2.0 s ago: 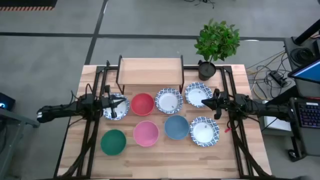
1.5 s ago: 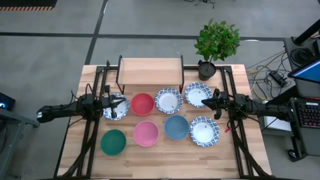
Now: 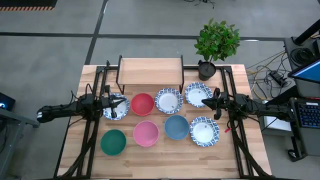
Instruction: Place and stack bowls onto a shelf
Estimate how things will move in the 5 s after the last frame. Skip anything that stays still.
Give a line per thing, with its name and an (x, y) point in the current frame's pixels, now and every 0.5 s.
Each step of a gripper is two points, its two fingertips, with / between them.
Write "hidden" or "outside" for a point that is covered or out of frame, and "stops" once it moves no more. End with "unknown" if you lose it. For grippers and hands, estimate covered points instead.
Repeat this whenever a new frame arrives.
pink bowl: (146, 134) (146, 134) (146, 134) (146, 134) (146, 134) (146, 134) (146, 134) (146, 134) (144, 135) (140, 139) (142, 138)
robot's left gripper: (126, 99)/(126, 99) (123, 95)/(123, 95) (120, 91)/(120, 91) (130, 96)/(130, 96) (135, 111)/(135, 111) (136, 127)/(136, 127) (136, 130)/(136, 130) (136, 126)/(136, 131) (136, 126)/(138, 132) (137, 130)/(138, 130) (144, 127)/(144, 127)
robot's right gripper: (200, 102)/(200, 102) (201, 101)/(201, 101) (201, 98)/(201, 98) (199, 97)/(199, 97) (197, 107)/(197, 107) (190, 120)/(190, 119) (177, 124)/(177, 124) stops

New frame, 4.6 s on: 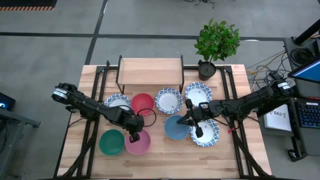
pink bowl: (138, 141) (143, 138) (134, 99) (132, 69) (132, 65) stops
robot's left gripper: (138, 130)/(138, 130) (144, 124)/(144, 124) (132, 86)/(132, 86) (124, 56)/(124, 56) (126, 59)/(126, 59) (124, 59)/(124, 60) (123, 58)/(125, 60) (134, 66)/(135, 69) (134, 82)/(135, 86) (133, 69)/(134, 74) (130, 72)/(131, 77)
robot's right gripper: (177, 123)/(177, 123) (177, 123)/(177, 123) (177, 123)/(176, 122) (177, 123)/(176, 122) (176, 122)/(176, 122) (176, 122)/(176, 122) (176, 122)/(176, 122) (175, 115)/(175, 115) (174, 99)/(174, 98) (172, 82)/(173, 82) (167, 84)/(167, 84)

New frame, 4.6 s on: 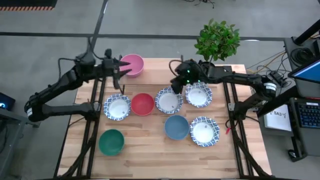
blue and white patterned bowl: (205, 132) (205, 132) (205, 132) (205, 132) (205, 132) (204, 133) (204, 132) (189, 117) (166, 92) (158, 71) (162, 64)
robot's left gripper: (131, 64)/(132, 69) (131, 77)/(131, 82) (129, 100)/(127, 104) (127, 104)/(124, 108) (122, 99)/(120, 104) (125, 99)/(123, 104) (126, 100)/(124, 105) (128, 98)/(126, 103) stops
robot's right gripper: (169, 81)/(169, 81) (168, 90)/(168, 90) (186, 126)/(186, 125) (198, 145)/(199, 144) (194, 147)/(198, 141) (196, 144)/(196, 144) (200, 144)/(200, 144) (188, 127)/(188, 127) (166, 105)/(166, 105) (163, 79)/(163, 79) (164, 76)/(164, 76)

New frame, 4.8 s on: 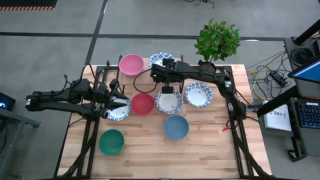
robot's left gripper: (128, 99)/(127, 104) (129, 99)/(128, 104) (133, 98)/(132, 103) (138, 101)/(138, 105) (144, 113)/(144, 117) (140, 117)/(140, 121) (141, 115)/(142, 119) (145, 110)/(145, 114) (144, 109)/(144, 113) (144, 112)/(144, 114) (145, 116)/(145, 116)
robot's right gripper: (164, 76)/(164, 76) (164, 77)/(164, 75) (167, 79)/(167, 73) (167, 95)/(166, 89) (174, 117)/(174, 112) (180, 122)/(180, 118) stops

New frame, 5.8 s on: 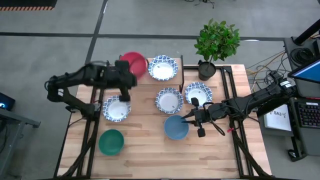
red bowl: (133, 66) (129, 53) (131, 57) (130, 59) (130, 63) stops
robot's left gripper: (135, 81)/(135, 81) (133, 66)/(133, 66) (134, 69)/(134, 69) (133, 70)/(133, 70) (133, 69)/(133, 70) (132, 67)/(133, 72) (129, 66)/(130, 75) (132, 70)/(131, 76) (136, 62)/(136, 62) (136, 64)/(136, 64) (135, 68)/(135, 68)
robot's right gripper: (181, 122)/(181, 119) (181, 122)/(181, 119) (181, 122)/(181, 119) (181, 122)/(181, 120) (181, 122)/(181, 120) (181, 122)/(181, 120) (181, 122)/(181, 120) (180, 122)/(180, 119) (179, 113)/(179, 111) (178, 104)/(178, 102) (178, 104)/(178, 102)

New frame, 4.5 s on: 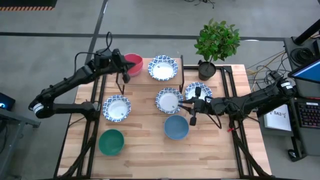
robot's left gripper: (136, 64)/(136, 64) (135, 68)/(135, 68) (125, 63)/(125, 63) (124, 67)/(124, 67) (131, 74)/(131, 74) (133, 96)/(133, 96) (136, 104)/(136, 104) (136, 105)/(136, 105) (135, 101)/(135, 101) stops
robot's right gripper: (178, 104)/(178, 102) (178, 104)/(178, 102) (178, 105)/(178, 102) (178, 105)/(178, 102) (178, 104)/(178, 102) (178, 103)/(178, 101) (178, 107)/(178, 105) (171, 114)/(171, 112) (174, 113)/(176, 112) (185, 110)/(186, 109) (184, 108)/(188, 105)

